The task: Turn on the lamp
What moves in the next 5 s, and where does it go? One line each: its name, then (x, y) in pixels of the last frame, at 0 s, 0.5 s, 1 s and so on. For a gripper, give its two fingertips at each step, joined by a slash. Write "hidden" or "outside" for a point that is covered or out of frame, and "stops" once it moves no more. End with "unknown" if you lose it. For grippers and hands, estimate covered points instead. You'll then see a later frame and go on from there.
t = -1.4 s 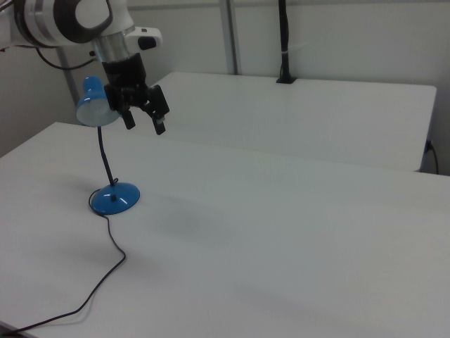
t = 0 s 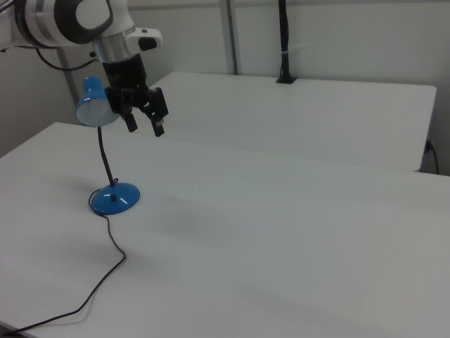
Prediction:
gripper: (160, 134)/(135, 130) (150, 137)/(148, 136) (149, 137)/(149, 137) (141, 152)/(141, 152) (124, 177)/(123, 177) (119, 191)/(118, 192) (111, 193)/(111, 193) stops

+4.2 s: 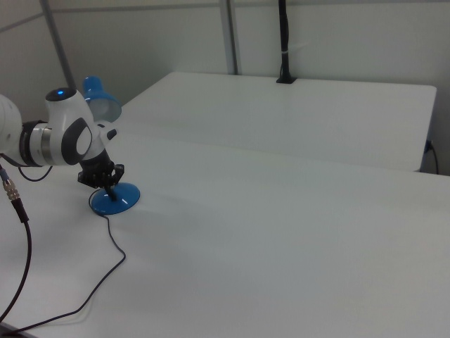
gripper: (112, 193)/(112, 193) (113, 193)/(113, 193) (115, 192)/(114, 192) (115, 193)/(114, 193) (115, 194)/(114, 194) (113, 196)/(113, 196) (113, 196)/(113, 196) (113, 197)/(113, 197) (115, 200)/(115, 200) (120, 184)/(120, 184) (143, 150)/(133, 149)

